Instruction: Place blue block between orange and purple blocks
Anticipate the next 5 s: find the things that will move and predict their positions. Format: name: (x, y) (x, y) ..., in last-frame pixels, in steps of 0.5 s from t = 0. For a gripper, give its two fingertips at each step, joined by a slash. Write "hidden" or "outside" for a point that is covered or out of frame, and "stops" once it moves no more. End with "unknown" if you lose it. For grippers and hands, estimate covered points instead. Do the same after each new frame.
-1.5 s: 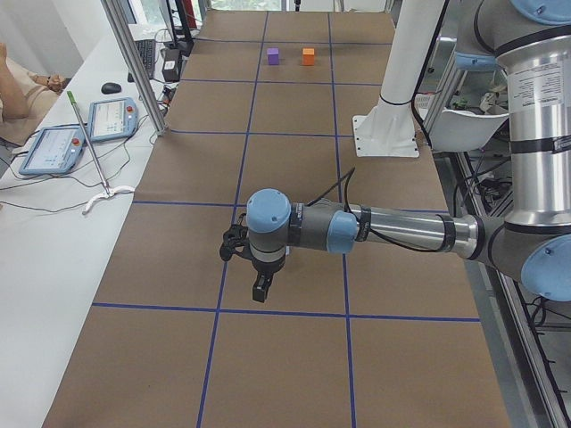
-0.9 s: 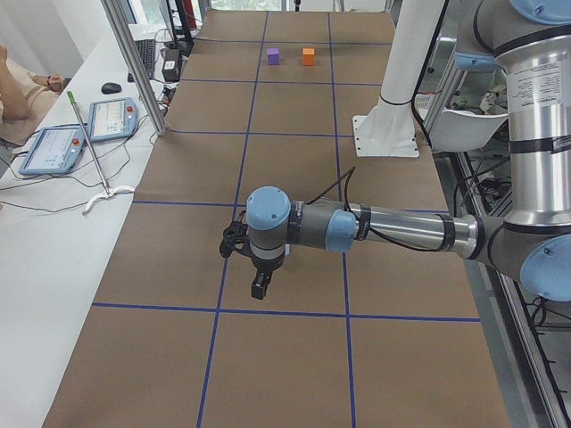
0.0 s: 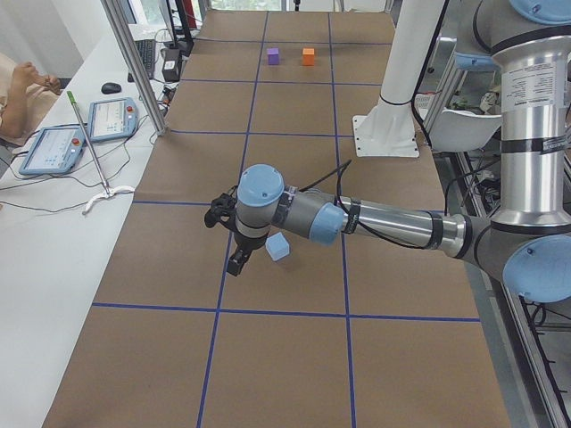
light blue block: (277, 247) (277, 247) (277, 247) (277, 247) (278, 247) (278, 248) (281, 243) (284, 237) (283, 195) (282, 152) (281, 130)
left gripper: (233, 274)/(242, 264) (243, 265)/(257, 255) (252, 256)/(273, 245) (261, 247)/(287, 236) (262, 249)/(287, 238) (263, 250)/(287, 239) (268, 246)/(289, 236) (273, 240)/(291, 232) (277, 198)/(287, 190) (280, 157)/(284, 149) (279, 130)/(279, 123)

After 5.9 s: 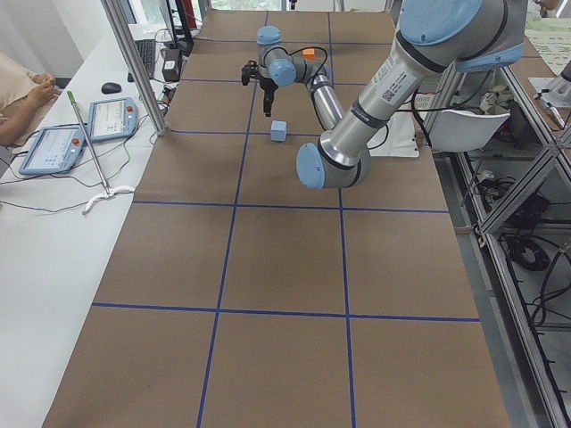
light blue block: (278, 131) (278, 131) (278, 131) (278, 131) (278, 131) (278, 131) (278, 131) (278, 131) (274, 120) (271, 103) (276, 80)
left gripper: (268, 116)/(269, 111) (245, 173)/(253, 162) (222, 229)/(237, 213) (226, 266)/(239, 250) (236, 297)/(245, 283) (241, 310)/(248, 297) (242, 310)/(249, 298) (243, 311)/(250, 298) (245, 313)/(251, 300) stops
right gripper: (293, 9)/(293, 6) (287, 10)/(287, 7) (281, 11)/(281, 9) (277, 45)/(277, 42) (273, 87)/(274, 82) (273, 111)/(274, 105) (276, 122)/(276, 115) (278, 133)/(279, 125) (274, 125)/(275, 118) (271, 107)/(271, 100) (276, 84)/(277, 78)

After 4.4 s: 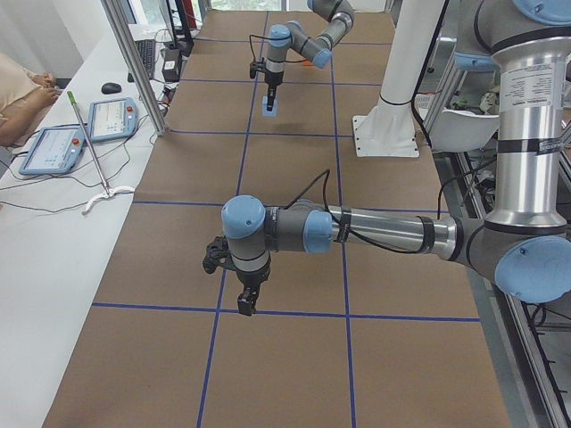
light blue block: (269, 107) (275, 85) (280, 62) (286, 41) (291, 45) (292, 49) (293, 53) stops
right gripper: (269, 111)/(270, 104) (275, 89)/(276, 82) (281, 66)/(281, 60) (287, 45)/(287, 40) (291, 49)/(291, 44) (291, 51)/(291, 46) (292, 54)/(292, 49) (293, 56)/(293, 51) (288, 32)/(288, 28) outside outside

